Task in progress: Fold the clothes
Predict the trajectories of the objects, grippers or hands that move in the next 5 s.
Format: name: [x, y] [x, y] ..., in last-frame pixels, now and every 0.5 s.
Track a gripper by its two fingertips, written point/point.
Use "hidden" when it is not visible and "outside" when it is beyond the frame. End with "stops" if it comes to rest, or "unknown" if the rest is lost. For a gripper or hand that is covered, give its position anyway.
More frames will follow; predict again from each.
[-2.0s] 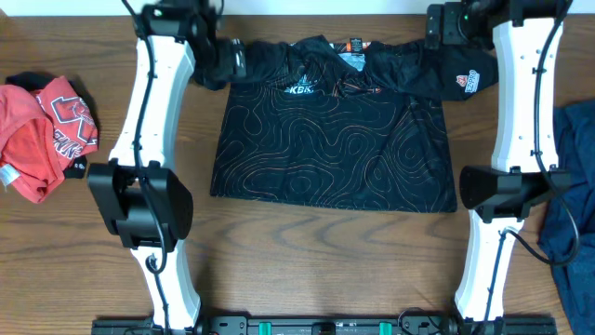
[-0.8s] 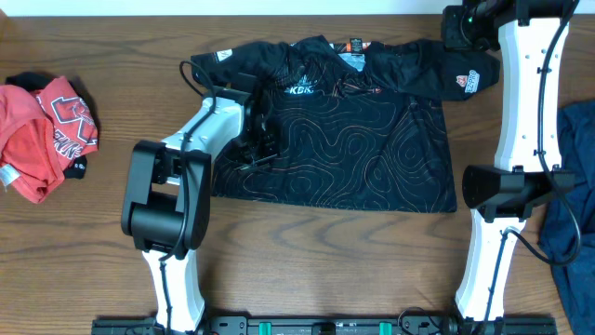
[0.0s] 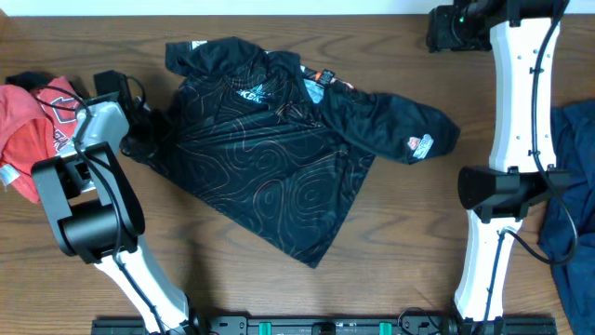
black patterned cycling jersey: [274, 141] [274, 141] [274, 141] [274, 141] [274, 141] [263, 142] [251, 143] [240, 143] [234, 150] [231, 154] [231, 154]
robot's left gripper: [172, 143]/[172, 142] [153, 127]/[177, 104] [242, 142]/[243, 142] [293, 184]/[294, 184] [286, 207]/[287, 207] [247, 194]/[248, 194] [244, 173]/[245, 173] [168, 161]/[169, 161] [157, 161]/[177, 136] [159, 153]/[182, 131] [167, 185]/[193, 165]
robot's right gripper: [428, 41]/[459, 39] [422, 48]/[447, 47] [425, 47]/[448, 45] [435, 47]/[456, 46] [430, 48]/[451, 47] [431, 49]/[450, 48] [431, 49]/[450, 49] [428, 49]/[453, 48] [424, 52]/[457, 50] [419, 60]/[449, 56] [362, 112]/[384, 106]

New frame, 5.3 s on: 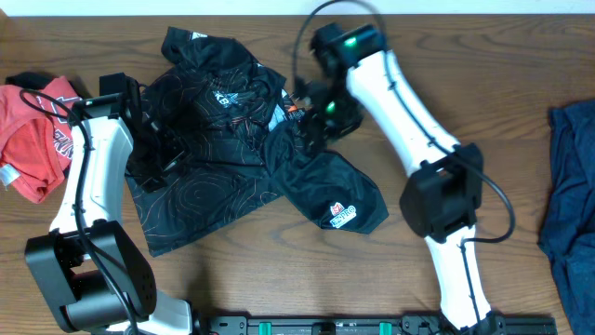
black patterned cycling jersey: [231, 154] [231, 154] [231, 154] [231, 153] [240, 145] [261, 128] [266, 130] stops
robot's left gripper: [167, 181]/[192, 161] [166, 181]/[193, 161] [166, 180]/[193, 161] [166, 180]/[192, 161] [166, 180]/[192, 161] [167, 180]/[193, 161] [214, 201]/[244, 191] [240, 239]/[272, 232] [257, 250]/[291, 244] [279, 243]/[280, 243] [291, 235]/[292, 235]
robot's right gripper: [307, 154]/[327, 143] [297, 177]/[317, 165] [290, 162]/[311, 147] [302, 169]/[307, 166] [326, 146]/[326, 146] [385, 108]/[385, 108] [390, 106]/[390, 106] [400, 105]/[400, 105] stops

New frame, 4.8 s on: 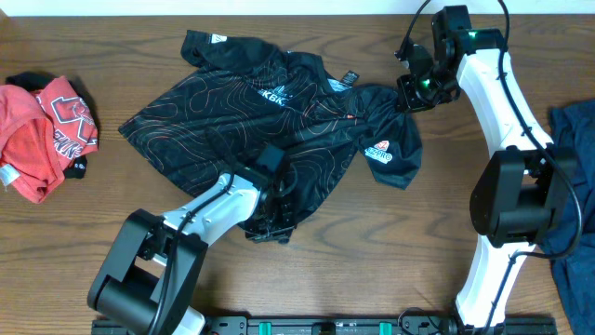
black patterned cycling jersey: [270, 128] [271, 124] [288, 109] [320, 90] [327, 95] [329, 119] [326, 118] stops
robot's left gripper: [285, 238]/[287, 237] [266, 232]/[267, 232] [192, 176]/[193, 175] [150, 110]/[151, 110] [100, 79]/[101, 78] [16, 78]/[18, 78] [31, 71]/[33, 71] [118, 20]/[119, 20] [163, 22]/[164, 21] [165, 27]/[166, 27] [155, 24]/[156, 24]
robot's right gripper: [398, 107]/[398, 107] [399, 105]/[399, 105] [446, 56]/[446, 56] [487, 8]/[487, 8] outside outside [581, 26]/[581, 26] [513, 16]/[513, 16] [467, 33]/[467, 33] [456, 22]/[456, 22] [446, 24]/[446, 24]

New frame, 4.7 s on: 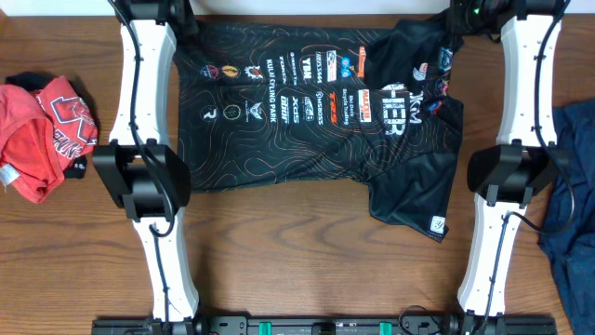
black patterned cycling jersey: [326, 112] [327, 116] [328, 120] stops
robot's left gripper: [164, 26]/[165, 26] [162, 35]/[163, 35] [177, 76]/[178, 76] [184, 97]/[185, 96] [179, 96]/[193, 92] [165, 58]/[182, 54] [172, 74]/[192, 71] [151, 87]/[182, 85] [140, 117]/[170, 113] [188, 155]/[199, 154] [200, 192]/[219, 188]
robot's right gripper: [452, 20]/[452, 20] [435, 44]/[435, 44] [426, 59]/[426, 59] [421, 71]/[430, 71] [412, 61]/[440, 63] [458, 23]/[460, 23] [469, 31]/[478, 29] [467, 39]/[481, 33] [444, 69]/[465, 61] [393, 133]/[419, 126] [379, 209]/[405, 206]

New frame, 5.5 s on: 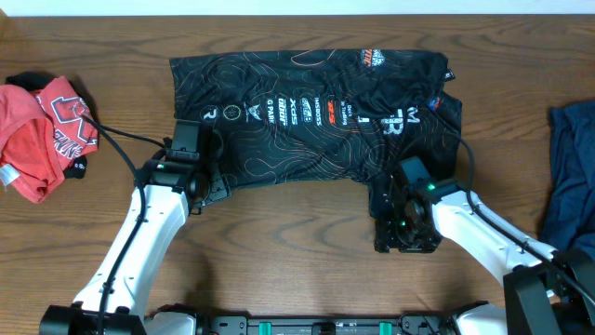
black patterned cycling jersey: [328, 125] [328, 124] [327, 124] [327, 124] [327, 124] [327, 124] [325, 130] [320, 141] [313, 152] [308, 154] [303, 155]
robot's left gripper: [186, 196]/[218, 186] [190, 194]/[221, 184] [191, 192]/[223, 182] [191, 208]/[227, 197] [178, 199]/[213, 179] [197, 182]/[198, 181] [199, 194]/[200, 194] [190, 209]/[190, 208] [188, 231]/[189, 230] [185, 222]/[186, 221] [180, 202]/[181, 201]
robot's right gripper: [378, 248]/[405, 249] [389, 208]/[421, 221] [405, 195]/[416, 201] [413, 196]/[413, 196] [413, 196]/[413, 196] [415, 196]/[415, 196] [437, 195]/[437, 195] [438, 210]/[438, 210] [436, 233]/[436, 233] [441, 215]/[441, 215] [436, 164]/[436, 164]

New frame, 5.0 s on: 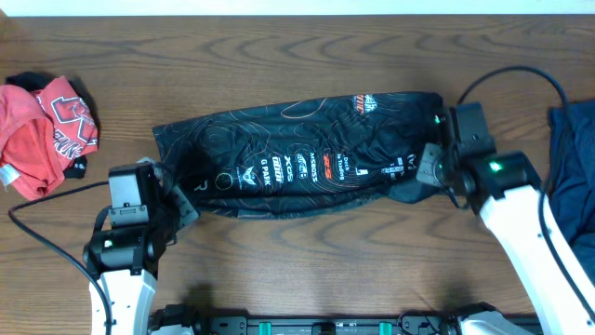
black patterned cycling jersey: [303, 155] [308, 151] [312, 147] stops
robot's left gripper: [180, 202]/[181, 201] [181, 183]/[182, 182] [170, 167]/[171, 167] [175, 161]/[176, 161] [175, 145]/[176, 144] [167, 157]/[192, 137] [165, 139]/[198, 114] [140, 158]/[170, 129] [162, 176]/[183, 148] [160, 179]/[180, 151] [189, 164]/[197, 152]
robot's right gripper: [436, 164]/[436, 164] [429, 125]/[429, 125] [425, 105]/[425, 105] [415, 90]/[415, 90] [399, 94]/[399, 94] [382, 82]/[409, 87] [386, 61]/[429, 65] [420, 61]/[466, 64] [409, 74]/[451, 76] [402, 74]/[444, 75] [400, 74]/[441, 75]

